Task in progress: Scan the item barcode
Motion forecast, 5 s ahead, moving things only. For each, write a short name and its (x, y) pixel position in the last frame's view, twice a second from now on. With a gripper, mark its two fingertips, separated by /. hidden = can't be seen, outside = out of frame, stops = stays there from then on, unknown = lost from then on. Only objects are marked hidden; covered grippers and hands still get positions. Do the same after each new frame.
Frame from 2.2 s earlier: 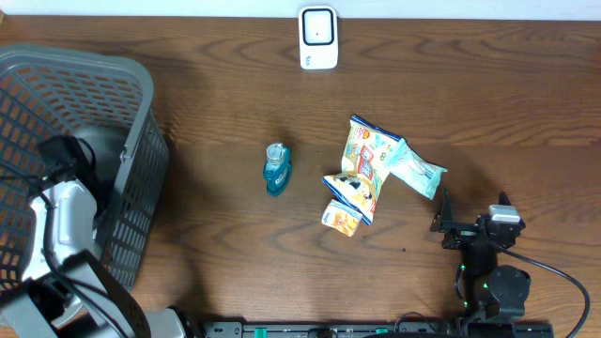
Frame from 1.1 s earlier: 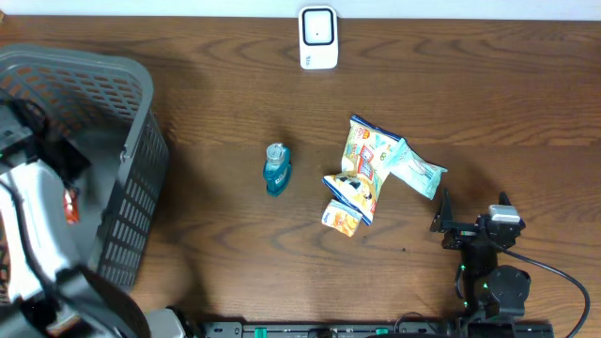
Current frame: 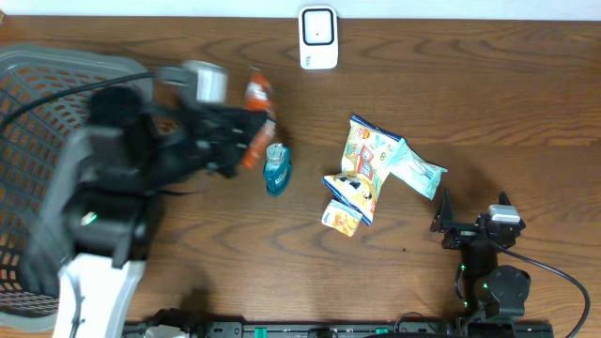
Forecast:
red snack bar: (257, 118) (291, 170) (299, 195) (303, 201) stops
robot's left gripper: (271, 117)/(272, 117) (305, 174)/(307, 175) (300, 181)/(302, 181) (291, 188)/(334, 183) (281, 69)/(343, 75) (204, 6)/(279, 24) (173, 30)/(243, 56) (112, 75)/(200, 99) (40, 199)/(149, 219) (12, 304)/(145, 331) outside
robot's right gripper: (445, 189)/(498, 192) (445, 189)/(498, 192) (445, 189)/(498, 192) (445, 189)/(498, 192) (445, 189)/(498, 192) (445, 189)/(498, 192) (445, 189)/(498, 192) (445, 189)/(498, 192) (445, 189)/(497, 192) (403, 207)/(429, 197) (377, 245)/(390, 224)

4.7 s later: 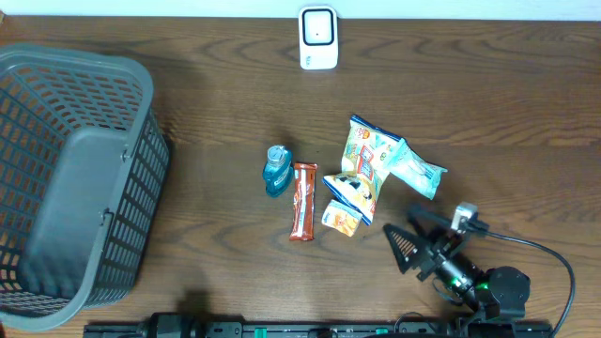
robot's right gripper: (386, 227)/(404, 210) (375, 250)/(387, 227) (371, 247)/(387, 228) (358, 245)/(377, 234) (352, 238)/(374, 228) (353, 218)/(383, 211) (375, 173)/(423, 162) (337, 227)/(367, 218) (334, 227)/(361, 223) (338, 228)/(360, 226) (333, 224)/(356, 222)

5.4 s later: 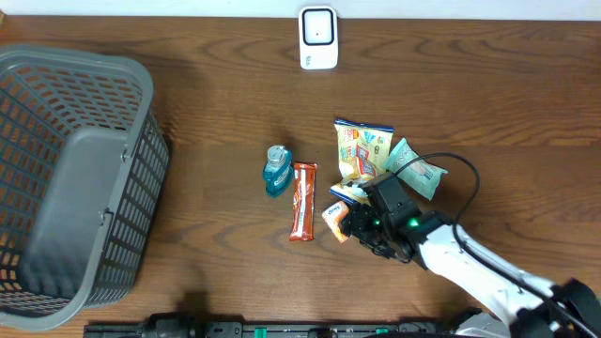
small orange packet: (340, 221) (337, 220) (347, 225) (352, 238) (357, 246) (366, 225) (385, 137) (342, 105) (336, 75) (330, 44) (327, 26)
robot's left gripper: outside outside outside outside outside outside (27, 327)/outside (57, 273)/(151, 293) (81, 239)/(164, 255) (79, 224)/(157, 228) (75, 225)/(154, 229)
robot's right gripper: (341, 225)/(365, 239) (343, 224)/(346, 226) (355, 230)/(355, 230) (364, 241)/(364, 241) (363, 256)/(363, 256) (374, 230)/(374, 230) (391, 144)/(391, 144) (349, 105)/(349, 105) (333, 19)/(334, 19) (327, 19)/(327, 19) (364, 19)/(364, 19)

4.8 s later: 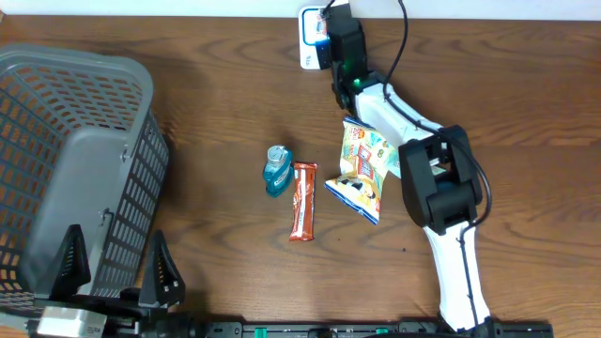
robot's left gripper: (77, 224)/(155, 228) (66, 227)/(147, 233) (70, 226)/(144, 234) (76, 224)/(147, 231) (125, 201)/(185, 209) (161, 194)/(213, 206) (173, 186)/(221, 196) (183, 193)/(226, 200) (190, 209)/(231, 212) (192, 216)/(232, 217) (192, 216)/(232, 217)
robot's right gripper: (337, 25)/(337, 25) (476, 13)/(476, 13) outside outside outside outside (566, 95)/outside (427, 127)/(466, 151) (408, 162)/(439, 178) (409, 170)/(445, 177) (396, 178)/(432, 171)

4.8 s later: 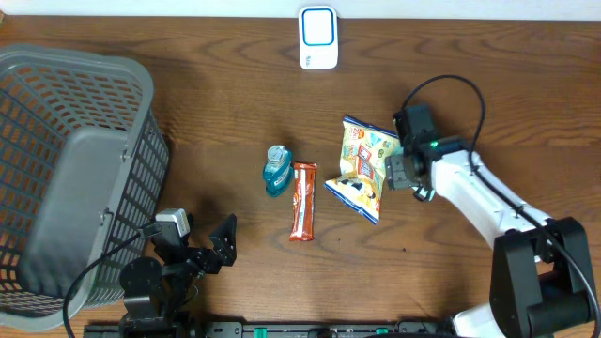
light teal packet: (414, 169) hidden (400, 167) (387, 180) (374, 193) (375, 189) (383, 177) (393, 183) (400, 193) stops
robot's right gripper: (397, 173)/(433, 169) (401, 175)/(433, 167) (418, 166)/(418, 166) (379, 194)/(379, 194) (360, 192)/(360, 192) (361, 203)/(361, 203) (382, 161)/(383, 160) (370, 182)/(409, 167) (390, 183)/(426, 192) (380, 181)/(406, 197) (382, 187)/(404, 202)

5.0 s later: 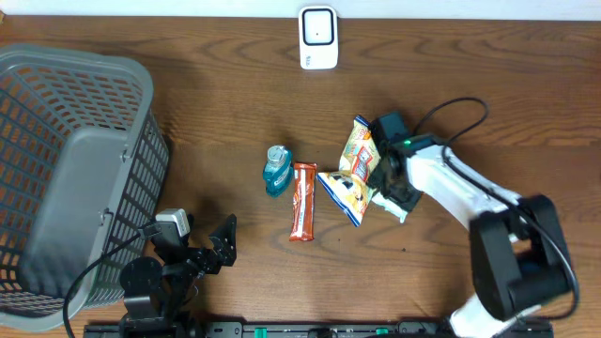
light teal packet: (396, 193) (393, 190) (374, 196) (362, 223) (358, 222) (344, 161) hidden hidden hidden hidden (342, 19)
robot's right gripper: (381, 186)/(404, 201) (397, 196)/(397, 196) (366, 206)/(367, 206) (360, 251)/(360, 250) (359, 250)/(358, 248) (346, 152)/(347, 150) (342, 99)/(343, 97) (333, 34)/(334, 33) (343, 35)/(344, 34) (349, 13)/(350, 11) (351, 14)/(351, 12)

